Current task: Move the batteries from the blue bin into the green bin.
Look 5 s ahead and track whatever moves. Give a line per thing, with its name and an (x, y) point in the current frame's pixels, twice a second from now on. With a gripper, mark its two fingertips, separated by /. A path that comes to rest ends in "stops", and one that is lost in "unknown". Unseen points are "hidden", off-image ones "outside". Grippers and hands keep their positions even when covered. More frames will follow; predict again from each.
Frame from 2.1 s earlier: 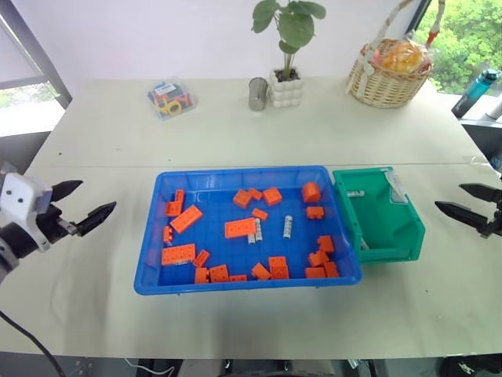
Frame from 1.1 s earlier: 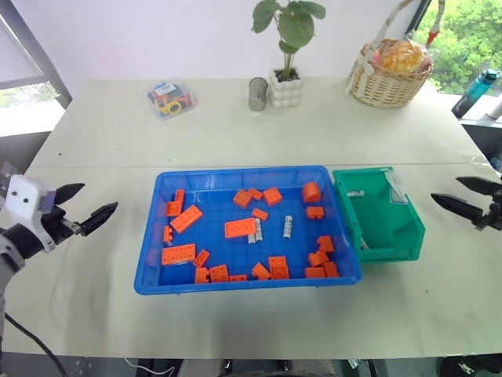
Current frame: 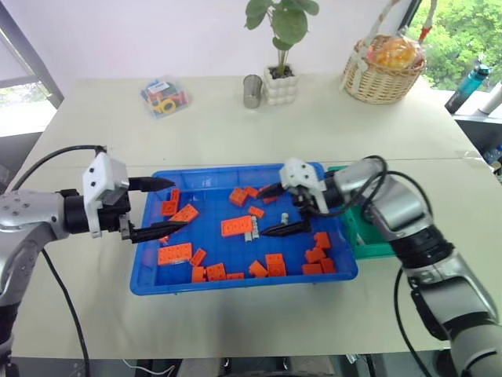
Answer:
long orange brick: (237, 226) (235, 224) (216, 216) (201, 219) (199, 224) (200, 224) (201, 223) stops
white battery: (248, 230) (247, 230) (251, 228) (253, 227) (254, 227) (253, 226) (252, 227) (251, 227) (251, 228) (247, 228) (254, 211)
left gripper: (176, 184)/(187, 224) (187, 192)/(197, 233) (184, 198)/(197, 238) (183, 200)/(198, 240) (189, 199)/(203, 240) (192, 198)/(205, 239) (192, 197)/(206, 237) (193, 195)/(207, 235) (192, 194)/(206, 233) (192, 192)/(206, 231) (193, 189)/(207, 229)
right gripper: (256, 196)/(260, 233) (232, 211)/(234, 238) (214, 206)/(213, 226) (225, 191)/(218, 213) (248, 204)/(237, 226) (252, 216)/(240, 237) (249, 214)/(237, 236) (248, 212)/(237, 236) (256, 214)/(247, 235) (255, 223)/(247, 232) (259, 209)/(257, 216)

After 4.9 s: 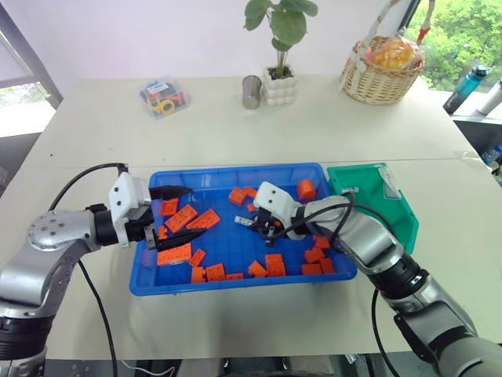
white battery: (246, 222) (296, 176) (373, 182) (377, 218) hidden hidden hidden hidden hidden hidden (382, 220)
white battery: hidden (274, 218) (270, 218) (269, 218) (269, 218) (269, 218) (264, 228) (260, 236) (259, 237) (294, 203) (352, 173)
white battery: hidden (285, 225) (285, 225) (284, 225) (283, 225) (283, 225) (304, 232) (311, 235) hidden hidden (313, 236)
left gripper: (193, 189)/(207, 229) (193, 187)/(207, 226) (191, 177)/(206, 215) (191, 177)/(206, 215) (195, 178)/(209, 217) (194, 179)/(208, 218) (197, 186)/(209, 226) (201, 199)/(209, 241) (200, 207)/(208, 251) (205, 201)/(213, 245) (213, 193)/(221, 237)
right gripper: (252, 219)/(249, 227) (300, 177)/(297, 183) (367, 174)/(358, 180) (326, 158)/(307, 175) (282, 200)/(265, 219) (271, 207)/(259, 221) (272, 206)/(269, 212) (277, 209)/(273, 219) (263, 229)/(260, 242) (294, 200)/(290, 207) (355, 158)/(346, 166)

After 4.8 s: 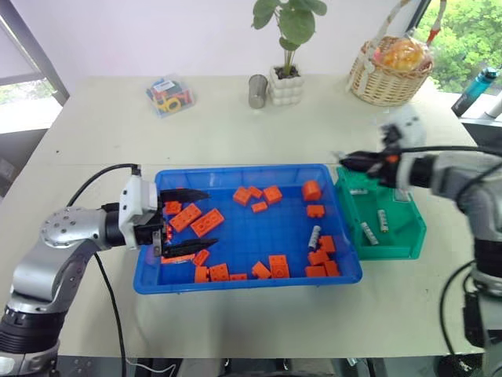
white battery: (344, 159) (365, 195) hidden hidden hidden hidden hidden (376, 206) (374, 206) (371, 205) (367, 204)
white battery: (315, 237) (311, 235) (311, 235) (313, 236) (315, 237) (316, 237) (317, 237) (317, 238) (315, 237) (308, 234) (300, 231)
left gripper: (210, 196)/(219, 240) (216, 189)/(225, 234) (217, 186)/(227, 229) (215, 187)/(226, 229) (217, 184)/(227, 227) (219, 181)/(229, 224) (219, 178)/(229, 220) (218, 172)/(229, 214) (217, 168)/(228, 210) (214, 167)/(226, 209) (211, 166)/(224, 208)
right gripper: (344, 156)/(339, 162) (371, 160)/(356, 172) (329, 188)/(323, 213) (316, 208)/(308, 243) (314, 212)/(309, 246) (311, 213)/(312, 244) (311, 215)/(313, 245) (298, 198)/(307, 236) (286, 200)/(307, 235) (285, 210)/(306, 236) (283, 220)/(305, 238)

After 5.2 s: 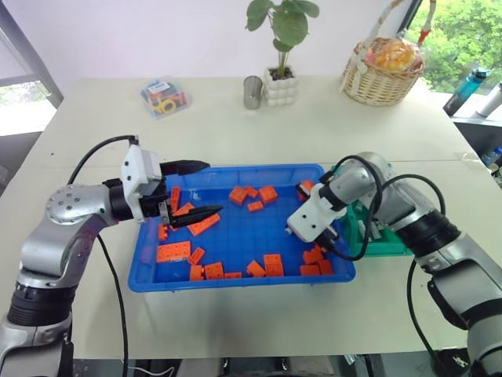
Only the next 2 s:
white battery: (296, 228) (287, 175) (357, 152) (349, 200) hidden
left gripper: (210, 165)/(224, 207) (210, 164)/(223, 205) (204, 161)/(218, 200) (192, 152)/(209, 188) (144, 149)/(163, 186)
right gripper: (292, 224)/(299, 232) (282, 167)/(281, 176) (355, 142)/(349, 148) (384, 162)/(357, 177) (399, 170)/(390, 198)

